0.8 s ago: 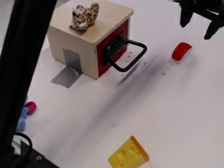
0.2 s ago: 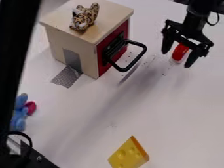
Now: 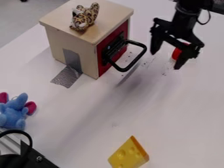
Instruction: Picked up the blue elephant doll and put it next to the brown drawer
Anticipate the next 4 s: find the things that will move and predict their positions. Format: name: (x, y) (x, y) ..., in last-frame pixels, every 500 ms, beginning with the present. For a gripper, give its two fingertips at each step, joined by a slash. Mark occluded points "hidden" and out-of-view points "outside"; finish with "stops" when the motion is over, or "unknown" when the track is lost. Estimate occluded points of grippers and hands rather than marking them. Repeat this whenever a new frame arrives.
blue elephant doll: (14, 112) (14, 112) (14, 112) (14, 112) (13, 112) (19, 115) (64, 90) (125, 67) (154, 85)
black robot gripper: (153, 54)/(176, 69) (96, 68)/(122, 78) (55, 82)/(80, 95) (14, 96)/(38, 111) (7, 105)/(29, 118) (12, 107)/(24, 114) (59, 83)/(68, 88) (121, 61)/(129, 65) (150, 79)/(157, 83)

